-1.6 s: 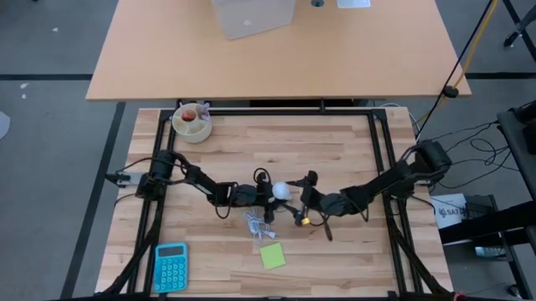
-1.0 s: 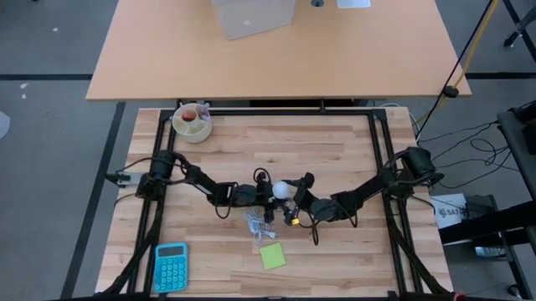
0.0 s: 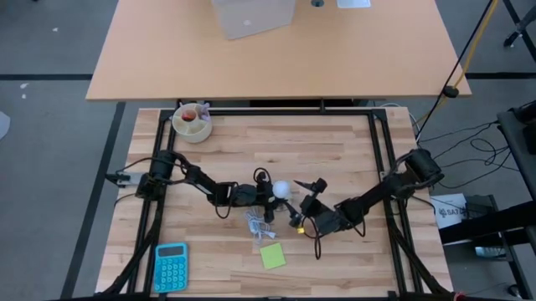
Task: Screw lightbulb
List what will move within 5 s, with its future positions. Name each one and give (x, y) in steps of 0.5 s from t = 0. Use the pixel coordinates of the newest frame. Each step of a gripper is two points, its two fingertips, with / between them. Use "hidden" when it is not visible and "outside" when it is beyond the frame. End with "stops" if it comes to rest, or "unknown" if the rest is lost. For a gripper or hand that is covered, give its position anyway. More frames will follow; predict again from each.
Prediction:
robot's right gripper: (282, 197)/(294, 181) (290, 190)/(306, 177) (287, 199)/(300, 183) (282, 197)/(294, 180) (287, 192)/(300, 177) (290, 192)/(305, 178) (281, 201)/(292, 184) (285, 194)/(299, 178) (284, 207)/(296, 189) (283, 204)/(295, 187) (284, 200)/(297, 184)

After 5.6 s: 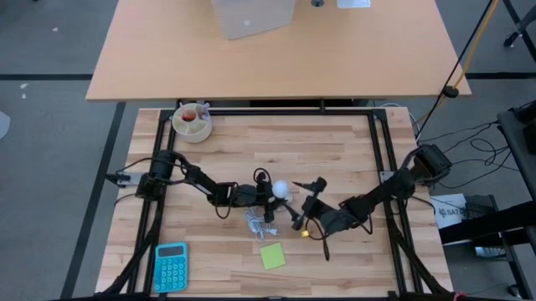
robot's right gripper: (282, 199)/(293, 181) (277, 196)/(287, 178) (274, 197)/(280, 181) (274, 199)/(277, 184) (277, 206)/(275, 190) (276, 207)/(274, 188) (282, 198)/(281, 177) (302, 181)/(308, 161) (302, 193)/(306, 175) (281, 196)/(288, 178) (273, 195)/(281, 178)

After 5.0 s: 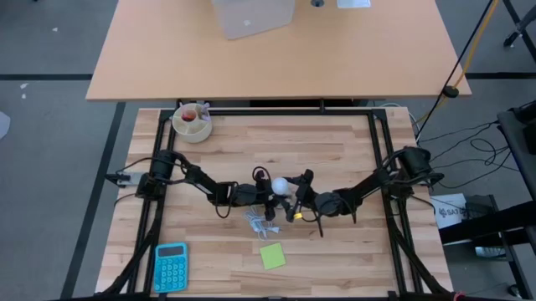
white light bulb: (280, 186) (281, 187) (281, 188) (281, 193) (281, 197) (281, 199) (281, 198) (284, 196) (296, 185) (301, 181) (308, 176)
round lamp socket: (280, 196) (281, 197) (281, 198) (281, 202) (281, 206) (281, 207) (281, 207) (281, 207) (281, 202) stops
robot's left gripper: (285, 188)/(287, 196) (285, 188)/(287, 197) (284, 189)/(287, 198) (285, 193)/(287, 202) (286, 198)/(287, 208) (287, 201)/(287, 210) (287, 201)/(287, 210) (287, 201)/(287, 210) (287, 194)/(289, 206) (288, 193)/(290, 207) (284, 187)/(286, 202)
robot's right gripper: (273, 195)/(281, 178) (276, 193)/(282, 181) (277, 195)/(282, 183) (277, 201)/(282, 188) (273, 206)/(274, 193) (274, 205)/(273, 192) (275, 206)/(273, 191) (277, 204)/(275, 189) (290, 193)/(290, 178) (295, 188)/(296, 174) (295, 187)/(296, 173)

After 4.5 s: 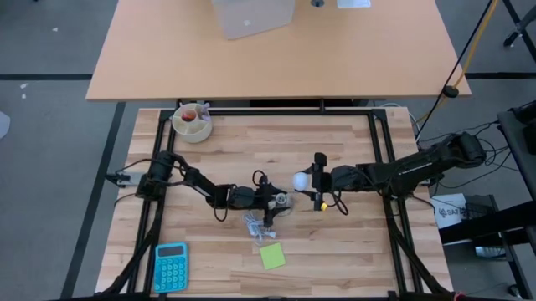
white light bulb: (301, 181) (308, 176) (315, 174) (318, 187) (312, 192) (311, 194) (310, 195) (308, 200) (309, 211) (311, 221) (316, 227)
robot's left gripper: (288, 193)/(290, 207) (284, 187)/(286, 202) (258, 170)/(263, 187) (234, 167)/(240, 181) (234, 167)/(240, 182) (234, 168)/(240, 182) (232, 168)/(238, 182) (224, 174)/(225, 177) (212, 171)/(212, 171) stops
robot's right gripper: (295, 188)/(296, 174) (295, 187)/(296, 173) (309, 179)/(312, 165) (313, 196)/(315, 184) (308, 202)/(312, 191) (304, 203)/(308, 191) (304, 204)/(307, 189) (305, 189)/(307, 174) (329, 157)/(330, 154) (338, 167)/(338, 167) (341, 173)/(341, 173)

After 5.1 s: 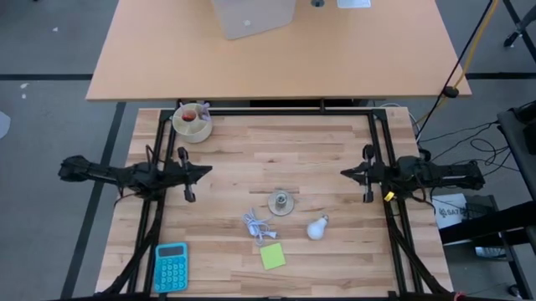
white light bulb: (317, 228) (327, 233) (341, 234) (350, 231) (352, 230) (349, 231) (338, 234) (326, 233) (319, 229) (315, 227) (314, 225)

